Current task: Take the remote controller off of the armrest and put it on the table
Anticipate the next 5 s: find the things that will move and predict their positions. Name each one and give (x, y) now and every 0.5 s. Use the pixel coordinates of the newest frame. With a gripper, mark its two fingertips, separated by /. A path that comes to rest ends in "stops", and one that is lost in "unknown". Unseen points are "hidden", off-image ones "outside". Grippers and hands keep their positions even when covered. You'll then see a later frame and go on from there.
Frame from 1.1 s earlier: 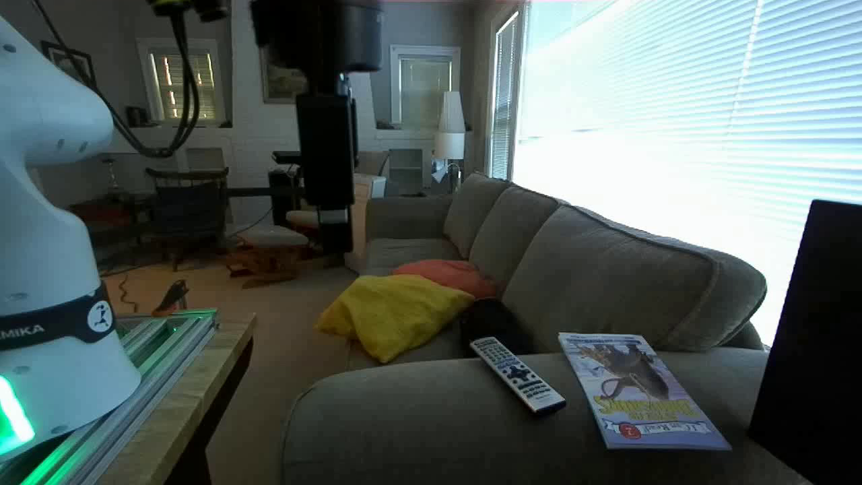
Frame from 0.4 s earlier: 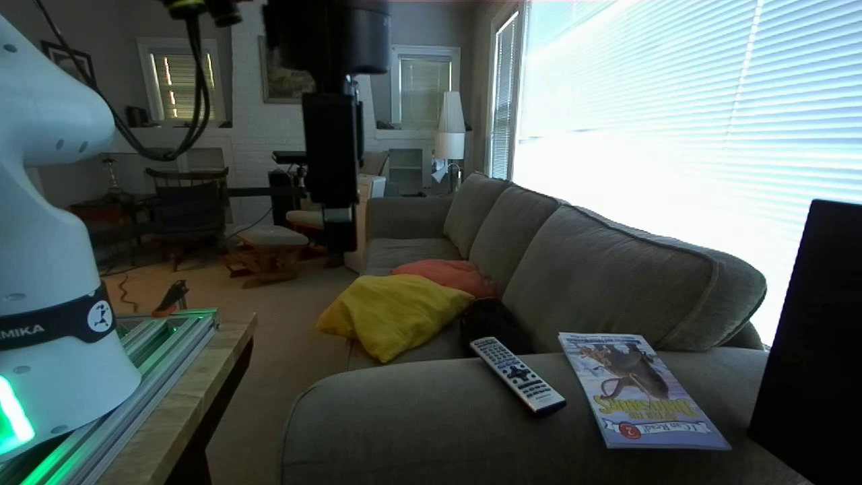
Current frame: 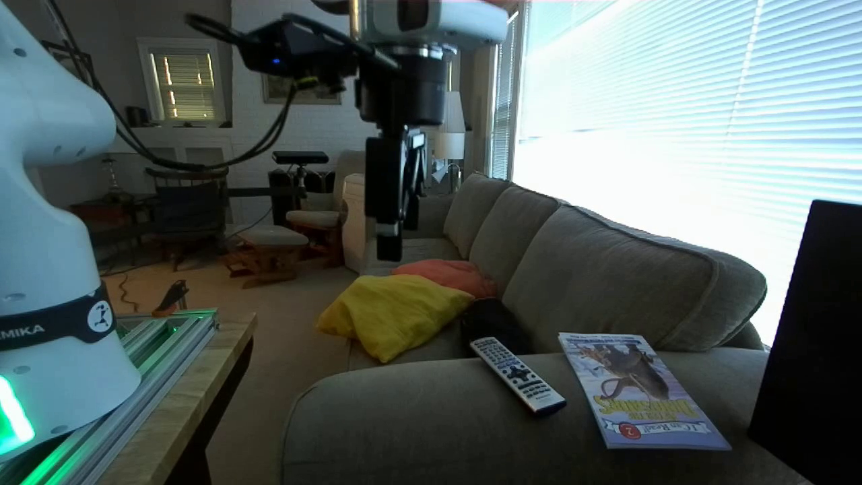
silver remote control: (519, 376) (519, 376) (519, 376) (519, 376) (519, 376) (511, 378) (503, 382) (503, 383) (509, 382) (529, 376) (547, 383)
gripper: (390, 258)/(408, 231) (409, 303)/(443, 280) (463, 330)/(502, 313) (492, 344)/(538, 335) (489, 367)/(540, 366) (472, 370)/(521, 371) (474, 379)/(505, 378) (469, 378)/(515, 377) (484, 387)/(511, 387) (487, 385)/(514, 385) (520, 371)/(557, 374)

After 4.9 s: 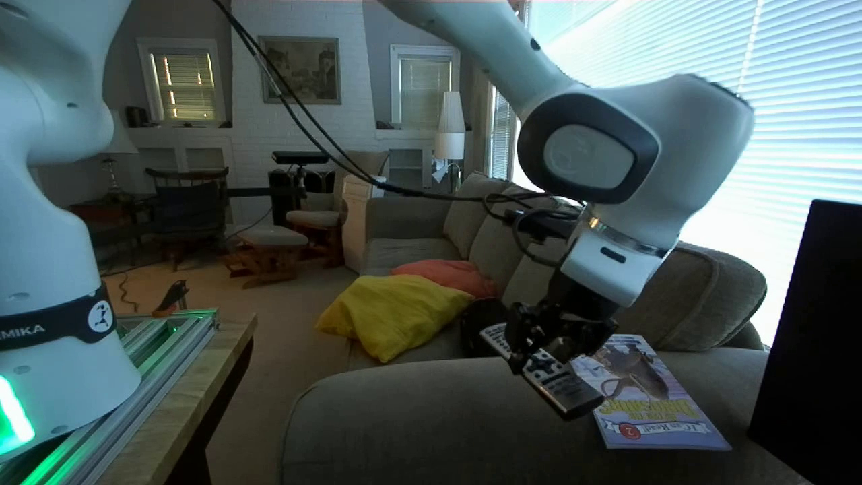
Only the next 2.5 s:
silver remote control: (543, 372) (557, 413) (531, 474) (556, 472) (537, 451) (516, 430)
gripper: (513, 372)/(546, 373) (514, 392)/(561, 405) (498, 437)/(550, 467) (538, 445)/(595, 480) (516, 412)/(562, 444) (512, 401)/(555, 432)

